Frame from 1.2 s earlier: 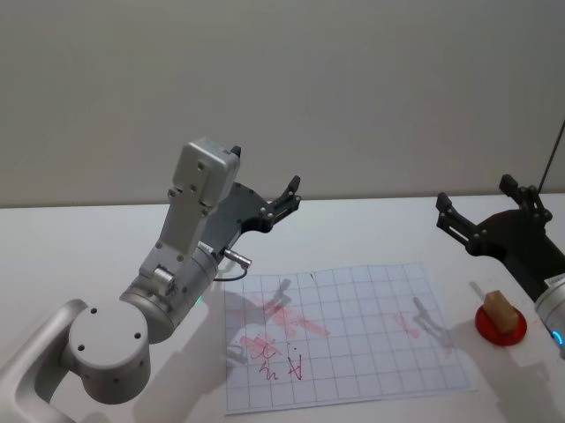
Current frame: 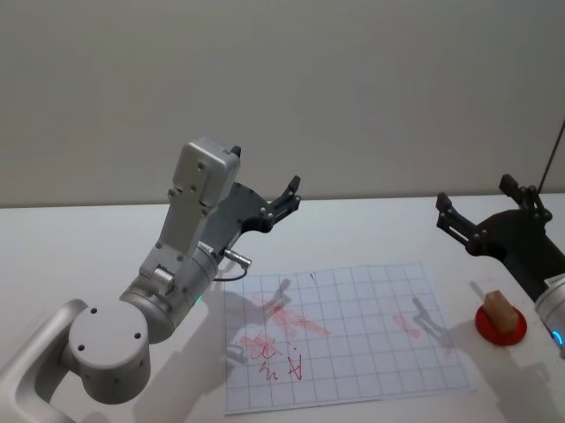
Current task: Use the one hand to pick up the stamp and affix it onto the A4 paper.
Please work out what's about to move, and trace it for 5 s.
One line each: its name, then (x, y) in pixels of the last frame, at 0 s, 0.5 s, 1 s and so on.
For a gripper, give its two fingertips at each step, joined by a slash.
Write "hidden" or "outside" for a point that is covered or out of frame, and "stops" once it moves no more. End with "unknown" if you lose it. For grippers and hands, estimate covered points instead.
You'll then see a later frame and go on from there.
wooden block stamp: (501, 312) (501, 312) (501, 312) (501, 312) (501, 311) (502, 311) (504, 311) (498, 305) (463, 285) (405, 258) (403, 281)
robot's right gripper: (442, 201)/(502, 182) (442, 201)/(502, 182) (469, 222)/(529, 204) (495, 263)/(555, 245) (486, 298)/(541, 280) (482, 313)/(533, 296) (492, 313)/(519, 304) (498, 311)/(510, 307) (463, 281)/(475, 276) (404, 261)/(414, 255) (401, 293)/(411, 288)

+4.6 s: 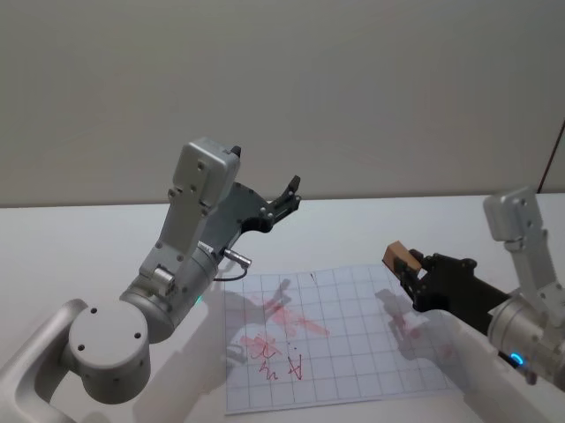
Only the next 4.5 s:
wooden block stamp: (401, 262) (403, 286) (405, 302) (402, 285) (412, 240) (453, 202) (491, 237) (516, 287) (521, 310) (515, 314)
robot's right gripper: (399, 265)/(409, 260) (402, 300)/(412, 295) (402, 313)/(412, 308) (400, 311)/(410, 306) (401, 246)/(412, 241) (453, 193)/(466, 189) (488, 241)/(500, 237) (512, 293)/(524, 289) (516, 315)/(528, 311) (499, 319)/(519, 311)

